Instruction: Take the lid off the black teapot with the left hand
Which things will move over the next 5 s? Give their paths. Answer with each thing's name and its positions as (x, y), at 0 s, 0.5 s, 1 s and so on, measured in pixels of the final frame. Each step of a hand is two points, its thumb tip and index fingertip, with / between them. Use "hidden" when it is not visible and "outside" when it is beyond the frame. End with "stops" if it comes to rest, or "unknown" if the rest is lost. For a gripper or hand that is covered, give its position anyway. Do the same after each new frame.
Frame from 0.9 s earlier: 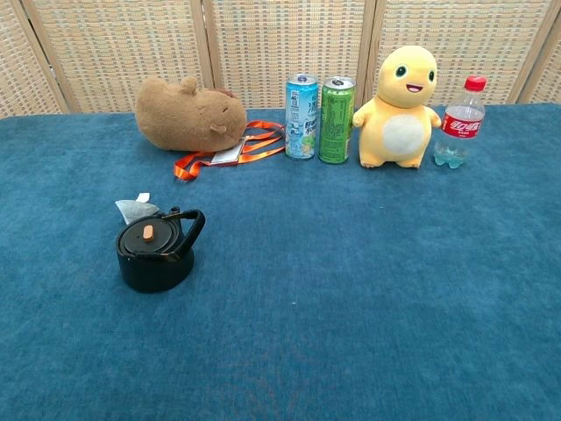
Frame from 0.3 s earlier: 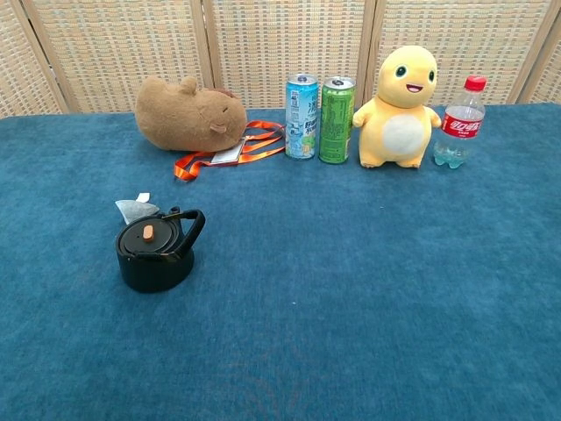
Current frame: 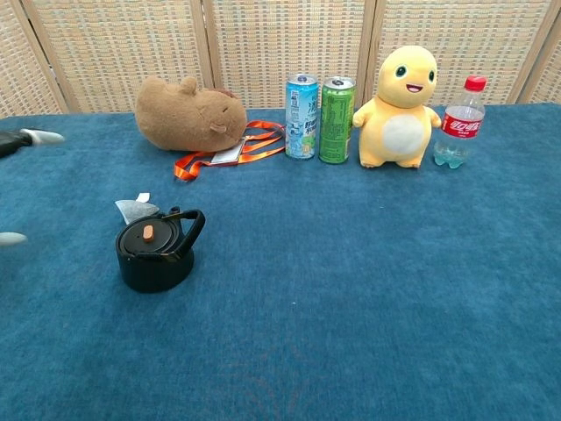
black teapot: (158, 252) (158, 252) (182, 253) (191, 253) stops
black teapot lid with orange knob: (148, 237) (148, 237) (174, 239) (182, 241) (182, 241) (182, 241) (182, 241) (182, 241) (180, 241) (147, 194) (100, 245)
left robot hand: (25, 238)/(63, 139) (106, 246)/(142, 159) (141, 262)/(186, 174) (154, 265)/(202, 166) (139, 243)/(179, 197) (164, 238)/(190, 217) (171, 240)/(193, 223) (174, 243)/(192, 231) (175, 239)/(184, 232) (143, 189)/(151, 182) (94, 241)/(102, 233)

